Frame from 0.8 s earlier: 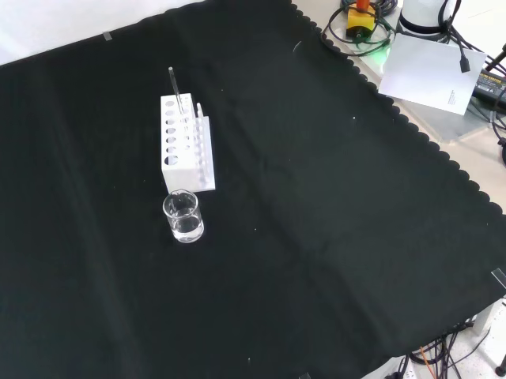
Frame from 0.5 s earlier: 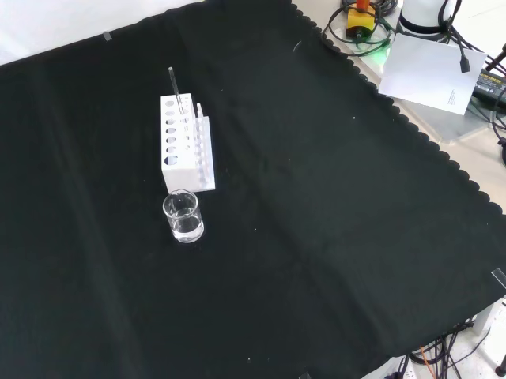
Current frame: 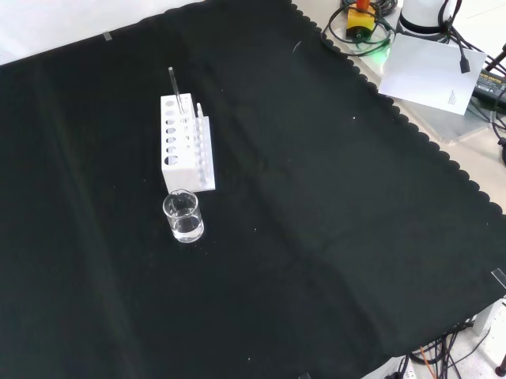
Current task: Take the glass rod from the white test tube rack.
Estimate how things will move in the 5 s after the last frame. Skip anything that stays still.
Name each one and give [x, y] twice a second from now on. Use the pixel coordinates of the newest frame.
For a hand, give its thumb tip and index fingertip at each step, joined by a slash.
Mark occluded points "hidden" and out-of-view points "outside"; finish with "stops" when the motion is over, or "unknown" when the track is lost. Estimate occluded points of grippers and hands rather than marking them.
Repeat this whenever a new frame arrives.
white robot hand: outside outside outside [197, 2]/[145, 0] [188, 19]/[142, 15] [182, 29]/[143, 26] [182, 50]/[147, 48] [183, 69]/[151, 68] [185, 75]/[156, 74] [186, 76]/[165, 74] [187, 77]/[174, 74]

